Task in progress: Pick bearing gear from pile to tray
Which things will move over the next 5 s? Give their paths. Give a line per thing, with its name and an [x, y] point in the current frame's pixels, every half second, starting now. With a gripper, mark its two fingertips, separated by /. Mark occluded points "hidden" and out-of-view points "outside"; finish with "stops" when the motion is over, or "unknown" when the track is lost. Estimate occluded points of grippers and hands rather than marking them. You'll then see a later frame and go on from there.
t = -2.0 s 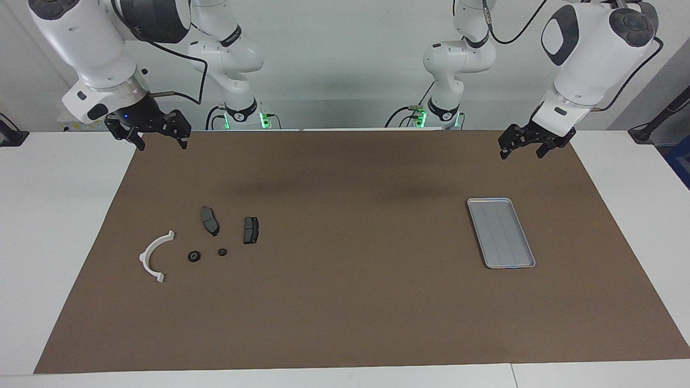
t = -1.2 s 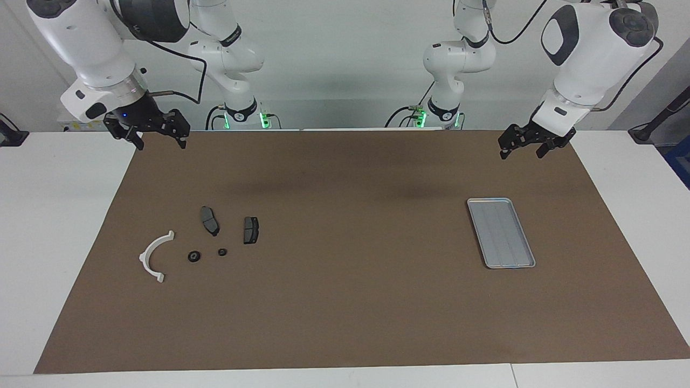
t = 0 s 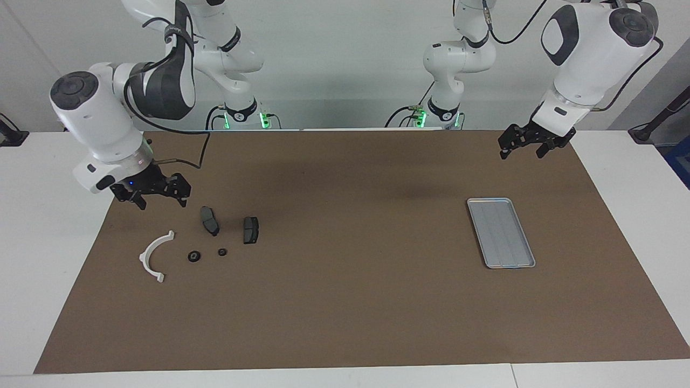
larger black bearing gear: [194, 257] [194, 257] [194, 257] [194, 257] [194, 257] [194, 257] [194, 257] [192, 254] [211, 246] [304, 213] [330, 200]
robot's right gripper: [145, 206]/[183, 204] [151, 236]/[186, 234] [162, 255]/[196, 252] [168, 264]/[201, 261] [170, 264]/[203, 261] [175, 261]/[207, 258] [182, 258]/[205, 256] [185, 255]/[197, 253] [203, 246]/[216, 245] [297, 212]/[309, 214] [328, 196]/[339, 199]

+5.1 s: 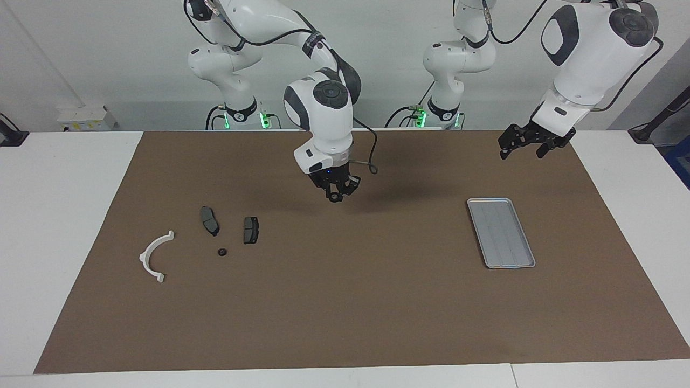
robot's left gripper: [505, 156]/[539, 155] [505, 156]/[539, 155] [505, 156]/[539, 155] [506, 156]/[539, 155] [507, 156]/[540, 155] [508, 159]/[541, 156] [464, 163]/[496, 158] [379, 187]/[408, 178] [327, 216]/[353, 206] [323, 215]/[349, 206] [318, 214]/[343, 205]
robot's right gripper: [329, 197]/[340, 200] [330, 202]/[340, 205] [327, 203]/[337, 206] [327, 206]/[337, 208] [329, 210]/[340, 212] [307, 203]/[336, 210] [225, 223]/[260, 222] [179, 236]/[215, 230] [188, 245]/[222, 239] [195, 253]/[228, 247] [203, 258]/[235, 252]

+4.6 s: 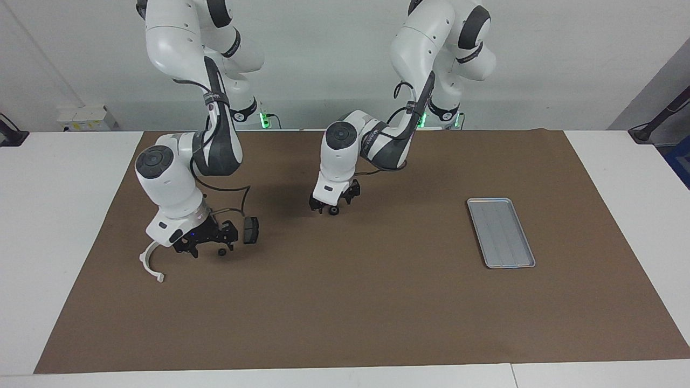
larger black bearing gear: [334, 210] [334, 210] [334, 210] [334, 210] hidden hidden [446, 205] [488, 211] [492, 216] stops
smaller black bearing gear: [222, 252] [222, 252] [222, 252] [222, 252] [217, 252] [212, 251] [263, 227] [323, 203] [343, 197] [345, 201] [344, 205]
robot's left gripper: [320, 212]/[345, 203] [319, 215]/[344, 206] [320, 217]/[345, 208] [323, 216]/[340, 210] [329, 213]/[338, 210] [364, 214]/[373, 209] [449, 203]/[459, 200] [487, 216]/[498, 215] stops
robot's right gripper: [197, 255]/[230, 249] [204, 259]/[236, 252] [208, 257]/[238, 250] [210, 255]/[237, 249] [216, 254]/[227, 251] [207, 254]/[215, 252] [258, 230]/[266, 230] [328, 195]/[335, 196] [341, 197]/[348, 199] [342, 202]/[348, 203] [341, 205]/[347, 206]

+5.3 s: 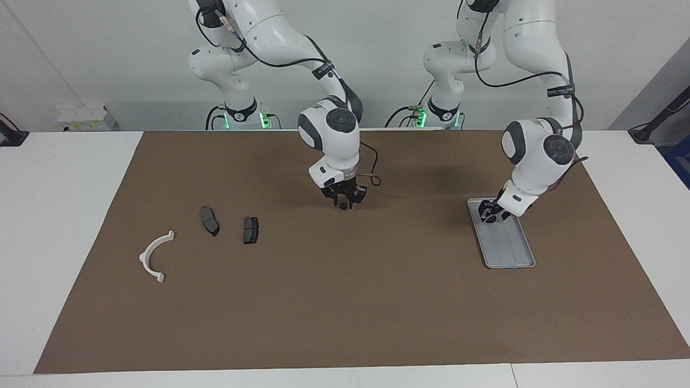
smaller black bearing gear: [343, 206] [343, 206] [343, 206] [343, 206] [343, 206] [343, 206] [343, 206] [342, 206] [364, 208] [417, 216] [482, 230]
robot's left gripper: [484, 220]/[503, 219] [479, 220]/[505, 217] [411, 217]/[437, 208] [340, 208]/[364, 196] [328, 210]/[352, 199] [329, 211]/[352, 200] [331, 212]/[350, 203] [337, 209]/[343, 206] [352, 209]/[358, 205] [423, 219]/[430, 216] [486, 232]/[493, 230]
robot's right gripper: [337, 205]/[350, 208] [301, 204]/[328, 210] [211, 214]/[246, 211] [168, 161]/[208, 157] [162, 145]/[201, 142] [165, 141]/[203, 138] stops

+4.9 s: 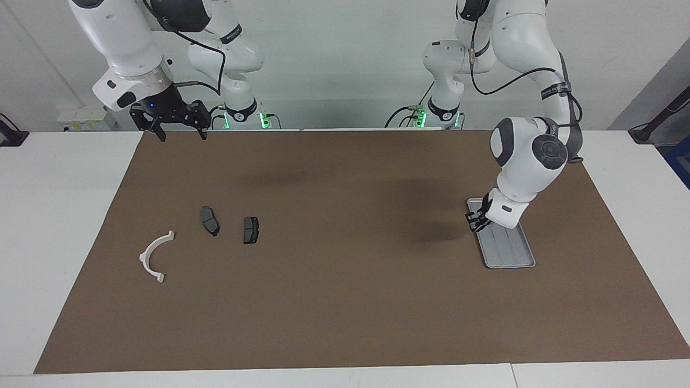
smaller black bearing gear: [474, 227] [503, 239] stops
robot's left gripper: [473, 230]/[480, 228] [502, 241]/[509, 239] [506, 244]/[513, 242] [503, 244]/[509, 241] [504, 243]/[510, 241] [500, 243]/[514, 239] [510, 223]/[528, 218] [504, 186]/[533, 178] [503, 161]/[534, 153] [497, 162]/[529, 155] [495, 165]/[526, 159]

